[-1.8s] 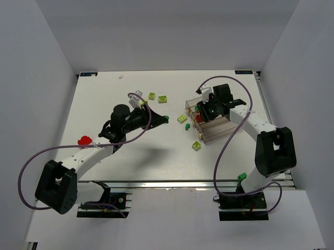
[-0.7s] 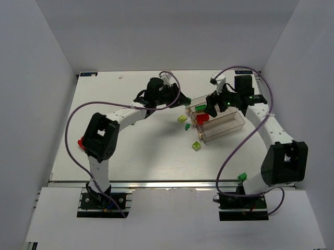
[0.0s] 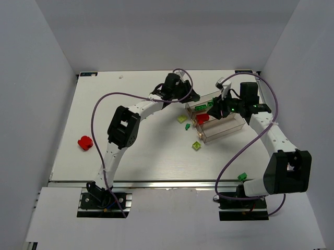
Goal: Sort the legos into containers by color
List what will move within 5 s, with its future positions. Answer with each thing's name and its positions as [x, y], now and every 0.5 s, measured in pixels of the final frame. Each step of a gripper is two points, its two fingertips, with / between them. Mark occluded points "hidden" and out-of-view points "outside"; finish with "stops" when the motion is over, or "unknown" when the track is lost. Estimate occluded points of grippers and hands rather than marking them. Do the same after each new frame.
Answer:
small green lego brick: [197, 98] [199, 109] [199, 109] hidden hidden hidden hidden hidden [199, 109] stops
robot's left gripper: [195, 99]/[199, 98] [195, 101]/[202, 98] [169, 98]/[180, 96] [135, 118]/[148, 112] [125, 126]/[137, 118] [123, 128]/[135, 121] [123, 129]/[135, 121] [124, 130]/[136, 122] [125, 131]/[138, 123] stops
robot's right gripper: [207, 112]/[212, 108] [207, 114]/[212, 108] [197, 130]/[200, 115] [194, 127]/[190, 119] [189, 130]/[183, 124] [191, 131]/[184, 124] [190, 130]/[184, 125] [181, 131]/[179, 128] [186, 108]/[187, 105] [204, 100]/[207, 99] [205, 99]/[207, 98]

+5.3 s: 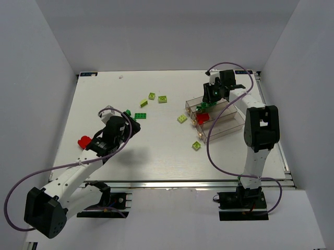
square green lego brick: hidden hidden [131, 121] [131, 121] [131, 121] [130, 123] [130, 126] [167, 107] [193, 98] [197, 99] hidden
robot's left gripper: [126, 133]/[138, 124] [122, 126]/[135, 117] [121, 124]/[133, 116] [125, 126]/[135, 118] [125, 125]/[134, 118] [125, 122]/[130, 118] [125, 126]/[131, 123] [163, 105]/[168, 103] [192, 95]/[196, 93] [196, 95]/[200, 93] [192, 97]/[201, 95]
robot's right gripper: [204, 100]/[208, 99] [202, 98]/[209, 95] [201, 96]/[203, 92] [198, 104]/[201, 99] [197, 108]/[201, 103] [198, 108]/[201, 103] [197, 109]/[202, 103] [203, 104]/[203, 104] [206, 106]/[206, 106] stops

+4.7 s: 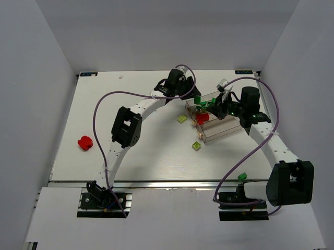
long flat green lego plate: hidden hidden [140, 116] [140, 116] [140, 116] [141, 116] [144, 122] [155, 110] [179, 109] [201, 107] [201, 107]
robot's left gripper: [194, 97]/[201, 95] [187, 96]/[196, 94] [125, 101]/[137, 95] [107, 121]/[121, 112] [104, 130]/[118, 120] [102, 132]/[116, 122] [103, 132]/[117, 122] [106, 135]/[120, 125] [110, 134]/[124, 125] [111, 136]/[124, 127] [111, 136]/[125, 128]
robot's right gripper: [206, 108]/[206, 108] [204, 110]/[206, 107] [174, 122]/[179, 110] [148, 118]/[153, 107] [142, 119]/[147, 108] [141, 119]/[143, 112] [145, 126]/[146, 122] [159, 111]/[160, 106] [205, 101]/[207, 96] [216, 101]/[217, 96] [217, 100]/[218, 92]

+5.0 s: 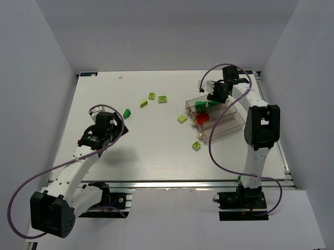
sloped green lego brick: [127, 114] hidden [127, 114] [126, 115] [140, 105] [180, 99] [194, 98] [197, 106] [196, 109] hidden hidden
robot's left gripper: [111, 136]/[125, 128] [113, 123]/[129, 119] [119, 114]/[131, 115] [124, 113]/[130, 114] [138, 103]/[141, 103] [182, 96]/[185, 96] [196, 93]/[199, 93] [194, 96]/[202, 94] [186, 94]/[188, 94] [132, 109]/[147, 104] [89, 139]/[102, 127]
robot's right gripper: [217, 100]/[218, 92] [209, 91]/[213, 83] [194, 114]/[195, 111] [194, 113]/[195, 110] [196, 111]/[197, 109] [202, 108]/[213, 99] [207, 112]/[219, 104] [207, 113]/[219, 104] [202, 127]/[208, 114] [194, 139]/[195, 124] [187, 136]/[190, 122]

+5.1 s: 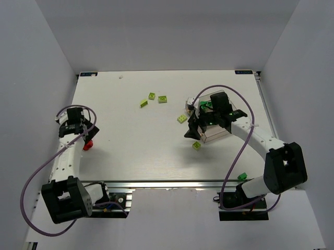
rounded red lego piece: [85, 141] [85, 141] [87, 141] [99, 134] [141, 118] [150, 115] [151, 114] [152, 113] [156, 114] [161, 111] [163, 103]
flat red lego plate: [83, 145] [84, 145] [85, 145] [97, 137] [139, 121] [148, 118] [149, 117] [149, 116] [154, 117] [159, 115] [160, 107]
robot's left gripper: [80, 147]/[93, 134] [81, 154]/[94, 143] [81, 147]/[90, 139] [94, 135]/[102, 126] [140, 120]/[146, 111] [148, 118]/[153, 108] [151, 117]/[155, 106] [152, 116]/[156, 106] [149, 116]/[155, 103] [147, 112]/[151, 106] [153, 108]/[155, 105]
robot's right gripper: [184, 135]/[188, 121] [182, 133]/[186, 120] [182, 133]/[186, 120] [180, 129]/[185, 117] [157, 118]/[166, 114] [150, 118]/[161, 114] [149, 115]/[158, 112] [150, 113]/[155, 111] [154, 114]/[158, 112] [164, 110]/[166, 110] [164, 103]/[164, 104]

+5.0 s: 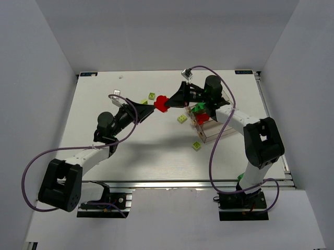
rounded red lego piece: [163, 103] [163, 101] [163, 101] [163, 102] [163, 103] [164, 103] [175, 101] [191, 105] [207, 109] [221, 112] [226, 113]
flat red lego plate: [160, 107] [160, 106] [160, 106] [160, 107] [160, 108] [161, 109] [160, 112] [160, 113] [160, 114] [171, 112] [186, 112]
robot's left gripper: [153, 109]/[155, 106] [155, 107]/[155, 105] [156, 110]/[157, 107] [157, 109]/[157, 107] [157, 108]/[157, 105] [158, 107]/[158, 105] [154, 110]/[154, 108] [155, 112]/[155, 110] [155, 113]/[156, 111] [166, 109]/[168, 107] [181, 109]/[184, 107]
robot's right gripper: [164, 103]/[164, 104] [164, 101]/[164, 102] [164, 101]/[164, 102] [164, 102]/[164, 104] [163, 104]/[164, 105] [164, 104]/[164, 105] [184, 89]/[186, 89] [200, 105]/[203, 101] [212, 111]/[213, 105] [212, 118]/[215, 107] [220, 100]/[230, 88]

